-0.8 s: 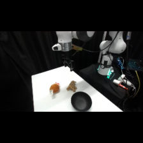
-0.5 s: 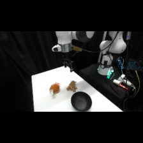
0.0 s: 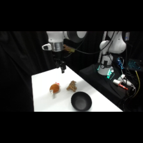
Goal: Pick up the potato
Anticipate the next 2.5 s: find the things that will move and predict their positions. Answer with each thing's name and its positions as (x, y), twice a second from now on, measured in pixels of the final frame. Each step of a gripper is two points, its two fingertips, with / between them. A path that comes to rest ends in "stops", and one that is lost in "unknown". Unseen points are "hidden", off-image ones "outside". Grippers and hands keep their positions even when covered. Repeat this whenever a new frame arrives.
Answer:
black robot gripper: (63, 73)/(57, 68) (54, 77)/(50, 72) (52, 82)/(50, 77) (54, 87)/(52, 82) (56, 91)/(54, 86) (55, 89)/(55, 86)

